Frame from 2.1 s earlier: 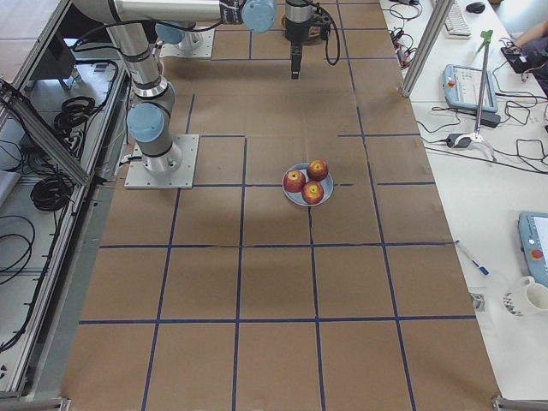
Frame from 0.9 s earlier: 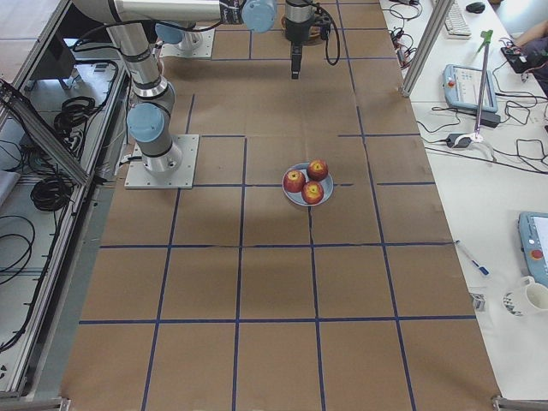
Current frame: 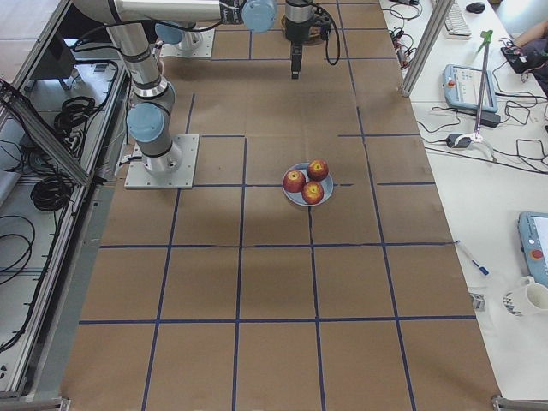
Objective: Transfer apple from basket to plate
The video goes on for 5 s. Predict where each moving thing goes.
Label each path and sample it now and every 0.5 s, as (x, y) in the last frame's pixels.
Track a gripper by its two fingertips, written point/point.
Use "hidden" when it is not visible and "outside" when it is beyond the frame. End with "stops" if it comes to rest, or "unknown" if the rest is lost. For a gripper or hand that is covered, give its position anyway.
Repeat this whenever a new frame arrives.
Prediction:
right gripper: outside outside (307, 14)/(295, 10) (307, 18)/(295, 14) (307, 24)/(295, 19) (307, 27)/(295, 22) (307, 26)/(295, 22) (307, 25)/(295, 21) (308, 23)/(296, 19) (312, 26)/(299, 21) (319, 49)/(306, 44)

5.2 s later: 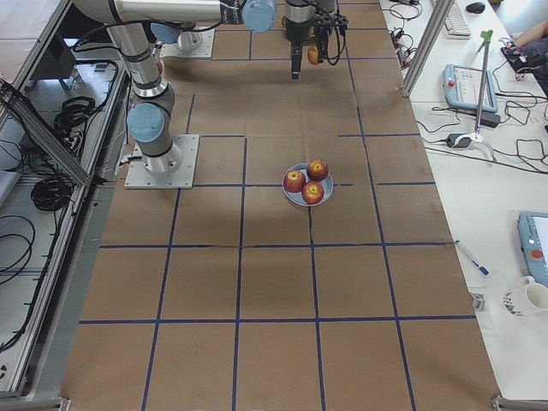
red-yellow apple: (315, 56) (315, 66) (315, 77) (314, 88) stops
left gripper: (295, 79)/(295, 71) (295, 79)/(295, 71) (295, 79)/(295, 71) (295, 79)/(295, 71) (295, 79)/(295, 71) (295, 79)/(295, 71) (297, 77)/(297, 70) (301, 73)/(301, 66) (306, 74)/(306, 67) (312, 78)/(311, 70) (317, 83)/(316, 74)
right gripper: (322, 61)/(309, 55) (321, 71)/(309, 65) (320, 82)/(309, 75) (319, 93)/(309, 85) (318, 68)/(306, 61) (316, 39)/(303, 32) (315, 19)/(301, 13) outside outside outside outside

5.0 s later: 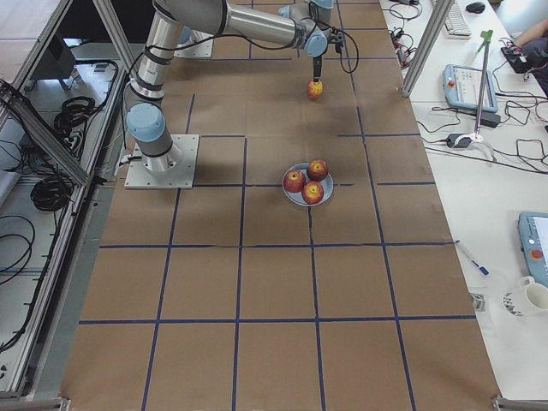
red-yellow apple: (314, 89) (314, 89) (317, 85) (321, 79) (326, 77) (323, 104) (317, 142) (312, 164) (310, 170) stops
left gripper: (317, 82)/(316, 74) (315, 91)/(315, 83) (317, 91)/(317, 83) (321, 85)/(321, 76) (327, 83)/(326, 74) (326, 112)/(321, 102) (322, 150)/(313, 140) (318, 173)/(308, 162) (316, 178)/(306, 167) (317, 179)/(305, 166) (322, 173)/(310, 159)

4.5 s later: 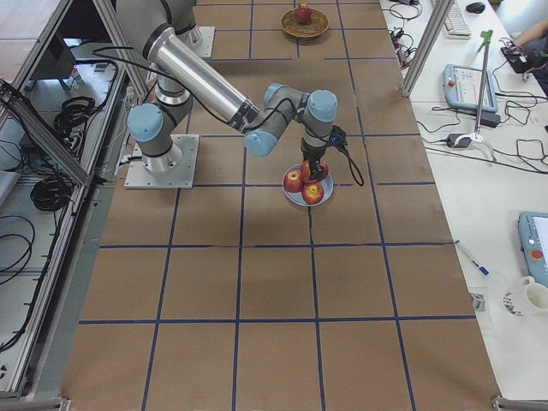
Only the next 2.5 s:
left gripper: (317, 179)/(305, 166) (322, 172)/(311, 159) (315, 139)/(308, 127) (306, 106)/(304, 97) (297, 95)/(297, 86) (289, 83)/(289, 76)

